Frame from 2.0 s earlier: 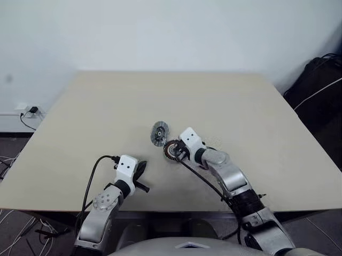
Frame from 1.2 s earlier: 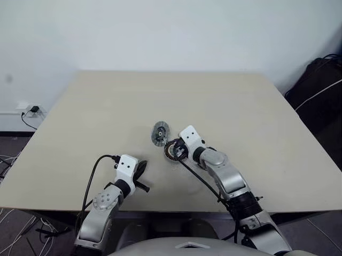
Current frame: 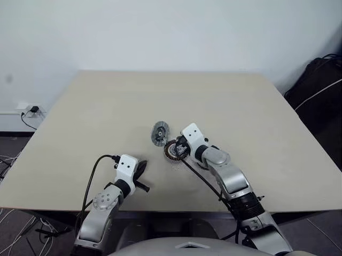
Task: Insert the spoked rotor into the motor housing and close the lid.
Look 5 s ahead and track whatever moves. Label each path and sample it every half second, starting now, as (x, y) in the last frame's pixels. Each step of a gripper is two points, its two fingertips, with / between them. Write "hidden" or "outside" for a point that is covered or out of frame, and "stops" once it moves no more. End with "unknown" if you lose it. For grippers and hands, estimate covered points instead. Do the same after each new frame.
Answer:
spoked rotor: (208, 158) (208, 158) (208, 158) (208, 158) (207, 156) (208, 148) (197, 139) (180, 135) (175, 141) (172, 148) (173, 148)
right gripper: (175, 148)/(177, 147) (201, 140)/(202, 139) (212, 147)/(213, 151) (213, 149)/(215, 155) (213, 152)/(215, 157) (215, 145)/(217, 150) (205, 137)/(207, 142) (189, 133)/(190, 139) (184, 139)/(185, 145) (180, 146)/(181, 151) (182, 146)/(183, 152)

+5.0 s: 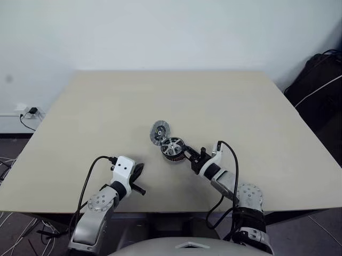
spoked rotor: (173, 148) (174, 147) (175, 150) (175, 151) (175, 151) (175, 151) (175, 151) (176, 151) (177, 151) (176, 150) (180, 151)
gray motor lid: (160, 133) (160, 133) (161, 133) (161, 133) (161, 133) (161, 133) (162, 133) (163, 133) (164, 132) (163, 132) (169, 132)
right gripper: (182, 146)/(183, 152) (182, 144)/(183, 150) (191, 142)/(193, 148) (187, 143)/(189, 143) (177, 146)/(180, 145) (173, 150)/(175, 148) (178, 152)/(179, 149) (178, 155)/(178, 152) (178, 156)/(177, 150) (178, 162)/(175, 142) (179, 162)/(180, 141)

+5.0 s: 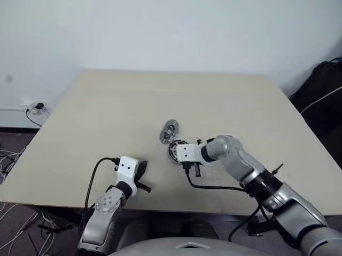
spoked rotor: (180, 151) (185, 162) (185, 165) (183, 165) (183, 164) (186, 163) (189, 160) (183, 167) (177, 162) stops
round motor housing: (180, 152) (184, 163) (185, 166) (183, 166) (183, 166) (185, 165) (188, 162) (183, 169) (177, 163) stops
gray motor lid: (169, 132) (185, 139) (191, 141) (190, 141) (190, 141) (196, 142) (207, 145) (207, 154) (201, 152) stops
right gripper: (179, 162)/(180, 141) (179, 171)/(189, 153) (179, 173)/(191, 157) (181, 173)/(185, 157) (192, 174)/(188, 162) (194, 174)/(189, 158) (194, 172)/(188, 151) (183, 179)/(185, 157) (173, 173)/(181, 153) (176, 163)/(188, 146) (193, 139)/(206, 125)

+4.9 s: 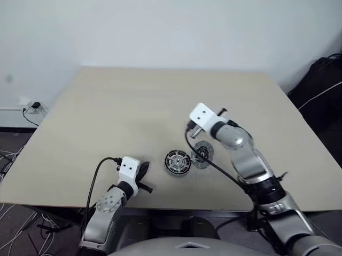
gray motor lid: (202, 155) (199, 155) (191, 154) (181, 156) (178, 158) (179, 159) (178, 160) stops
right gripper: (192, 137)/(206, 122) (200, 148)/(206, 140) (195, 156)/(196, 154) (177, 157)/(178, 154) (170, 164)/(173, 160) (175, 161)/(181, 150) (175, 164)/(183, 149) (173, 167)/(182, 152) stops

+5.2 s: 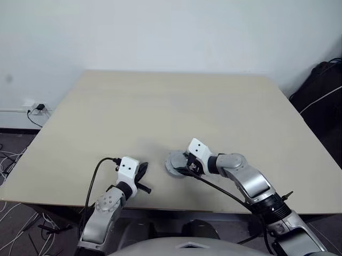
left gripper: (148, 162)/(145, 163) (169, 150)/(167, 153) (174, 158)/(171, 161) (168, 153)/(166, 156) (162, 147)/(160, 150) (165, 150)/(163, 153) (170, 155)/(168, 158) (176, 157)/(175, 160) stops
right gripper: (174, 169)/(183, 153) (174, 168)/(183, 153) (174, 168)/(183, 153) (174, 168)/(182, 153) (173, 168)/(182, 153) (173, 168)/(182, 153) (173, 168)/(182, 153) (193, 172)/(201, 153) (200, 155)/(213, 145) (184, 161)/(189, 162) (184, 161)/(189, 166)

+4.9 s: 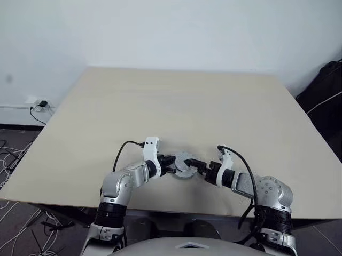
round motor housing: (184, 166) (182, 167) (180, 167) (175, 167) (172, 157) (168, 147) (162, 150) (158, 157) (154, 151) (149, 139) (145, 128)
gray motor lid: (184, 164) (182, 164) (180, 164) (175, 165) (171, 154) (168, 144) (162, 147) (158, 154) (154, 149) (149, 137) (145, 126)
left gripper: (176, 157)/(174, 160) (173, 156)/(171, 159) (170, 157)/(169, 160) (154, 143)/(153, 147) (146, 150)/(145, 154) (153, 154)/(152, 160) (157, 147)/(156, 156) (159, 146)/(157, 155) (156, 142)/(154, 150) (151, 131)/(150, 138) (148, 121)/(146, 126)
right gripper: (184, 161)/(189, 165) (183, 162)/(188, 169) (184, 165)/(188, 171) (181, 168)/(186, 174) (179, 157)/(183, 165) (177, 148)/(180, 156) (171, 151)/(175, 159) (168, 157)/(174, 165) (168, 154)/(177, 161) (179, 156)/(194, 154) (190, 158)/(209, 149)

